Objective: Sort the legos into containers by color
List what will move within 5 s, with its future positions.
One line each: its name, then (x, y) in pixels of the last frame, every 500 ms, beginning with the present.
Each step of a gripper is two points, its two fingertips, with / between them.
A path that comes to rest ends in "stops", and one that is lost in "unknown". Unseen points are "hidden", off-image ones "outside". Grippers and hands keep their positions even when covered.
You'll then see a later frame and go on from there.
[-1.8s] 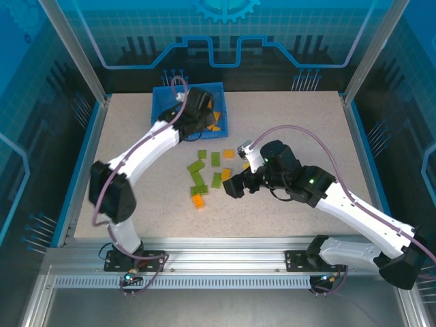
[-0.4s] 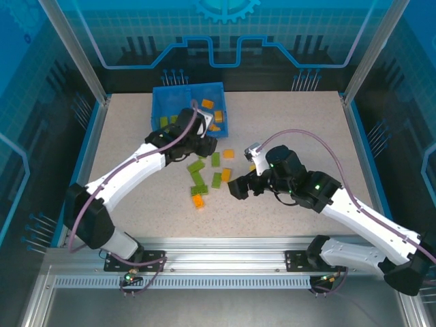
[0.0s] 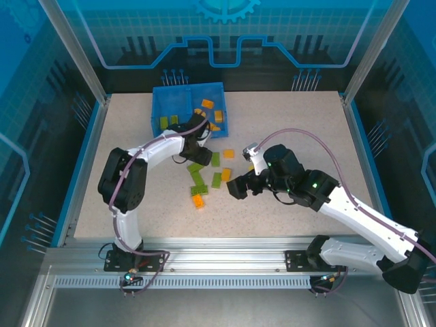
green lego brick: (196, 166) (196, 166) (193, 169) hidden hidden hidden (178, 114) stops
robot's left gripper: (192, 156)/(205, 161) (192, 159)/(204, 164) (193, 164)/(201, 167) (189, 166)/(196, 169) (165, 125)/(172, 125) (167, 103)/(175, 101) (168, 111)/(178, 107) (190, 148)/(202, 146) (198, 152)/(209, 151) (197, 154)/(207, 153) (195, 155)/(202, 155)

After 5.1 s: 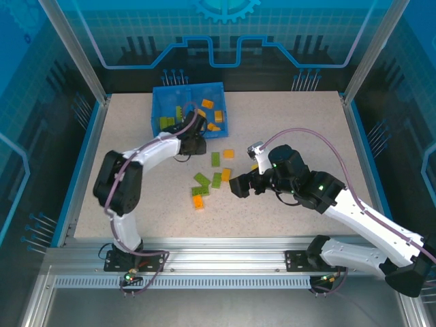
robot's left gripper: (193, 149)/(200, 148) (161, 107)/(168, 105) (164, 108)/(174, 105) (189, 124)/(199, 125) (193, 175)/(203, 204) (193, 185)/(197, 215) (193, 185)/(198, 215) (192, 185)/(196, 215) (190, 181)/(196, 211) (190, 181)/(196, 210) (187, 173)/(197, 201)
robot's right gripper: (231, 180)/(252, 168) (232, 180)/(252, 168) (235, 180)/(256, 168) (226, 180)/(248, 170) (222, 161)/(244, 154) (222, 154)/(239, 149) (224, 156)/(236, 153) (231, 156)/(240, 153) (205, 114)/(215, 111) (205, 127)/(216, 123) (208, 126)/(219, 121)

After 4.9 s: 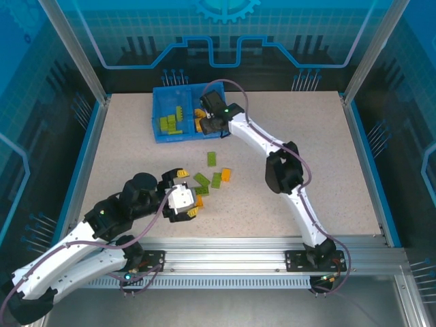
green lego brick: (212, 159) (212, 159) (212, 159) hidden hidden hidden hidden (185, 127) hidden hidden hidden
robot's left gripper: (189, 177)/(197, 206) (180, 143)/(205, 157) (200, 152)/(221, 150) (204, 160)/(217, 158) (203, 157)/(210, 156) (170, 111)/(177, 109) (170, 113)/(179, 111) (167, 113)/(178, 109) (191, 137)/(204, 143) (191, 177)/(198, 208) (192, 181)/(197, 212)
robot's right gripper: (206, 127)/(218, 122) (223, 128)/(240, 121) (250, 169)/(272, 161) (252, 170)/(275, 163) (249, 172)/(271, 165) (247, 174)/(270, 166) (251, 173)/(273, 166) (247, 173)/(270, 166) (227, 175)/(249, 169) (216, 169)/(234, 167) (222, 172)/(233, 172)

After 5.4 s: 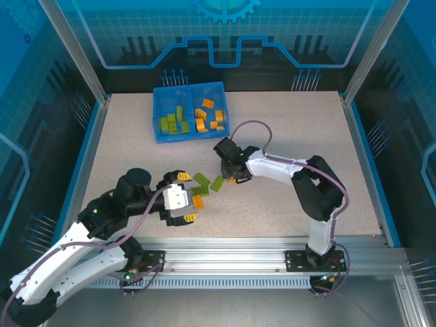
orange lego brick: (232, 176) hidden hidden hidden (213, 119) stops
robot's left gripper: (192, 181)/(197, 212) (190, 180)/(196, 210) (191, 177)/(198, 206) (191, 176)/(199, 206) (190, 172)/(200, 200) (180, 156)/(202, 174) (181, 198)/(202, 192) (186, 209)/(203, 202) (192, 206)/(202, 202) (192, 197)/(198, 194) (196, 142)/(203, 139)
robot's right gripper: (228, 171)/(236, 172) (214, 142)/(222, 140) (208, 108)/(215, 106) (204, 116)/(214, 113) (201, 102)/(216, 98) (218, 157)/(235, 150) (231, 172)/(251, 165) (231, 172)/(253, 165) (231, 171)/(254, 165) (225, 173)/(246, 165) (228, 171)/(249, 163)

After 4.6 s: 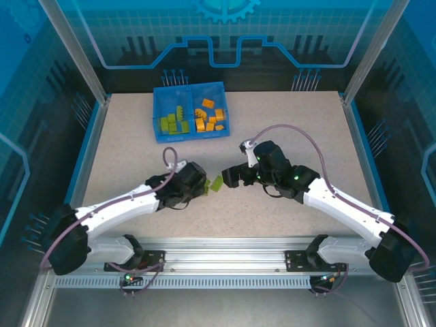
robot's left gripper: (192, 189)/(198, 186) (199, 128)/(205, 126) (208, 103)/(213, 101) (206, 105)/(214, 103) (201, 114)/(212, 113) (185, 190)/(199, 181) (195, 202)/(206, 187) (198, 198)/(206, 187) (188, 202)/(195, 195) (185, 191)/(192, 186) (173, 134)/(181, 130)
robot's right gripper: (225, 173)/(246, 165) (228, 170)/(250, 163) (237, 170)/(259, 162) (240, 171)/(263, 164) (238, 172)/(260, 165) (232, 175)/(254, 166) (223, 198)/(238, 179) (224, 200)/(238, 181) (222, 201)/(236, 182) (220, 201)/(233, 182) (221, 198)/(235, 178)

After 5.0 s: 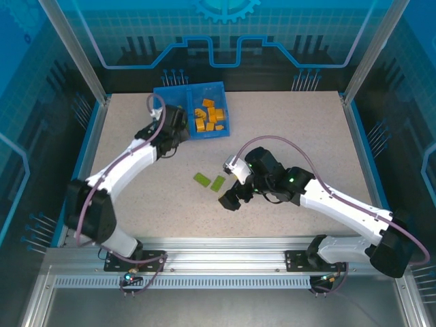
robot's left gripper: (173, 135)/(181, 131) (169, 108)/(176, 105) (164, 108)/(174, 102) (172, 112)/(183, 107) (188, 178)/(200, 170) (194, 185)/(207, 177) (195, 186)/(203, 180) (194, 186)/(197, 184) (187, 150)/(191, 148) (164, 101)/(167, 100) (161, 107)/(167, 105)
robot's right gripper: (221, 198)/(235, 178) (224, 196)/(239, 175) (226, 197)/(241, 176) (224, 197)/(240, 176) (224, 187)/(242, 167) (228, 189)/(247, 170) (229, 189)/(247, 170) (227, 192)/(244, 173) (222, 199)/(238, 179) (226, 194)/(243, 174) (229, 193)/(246, 174)

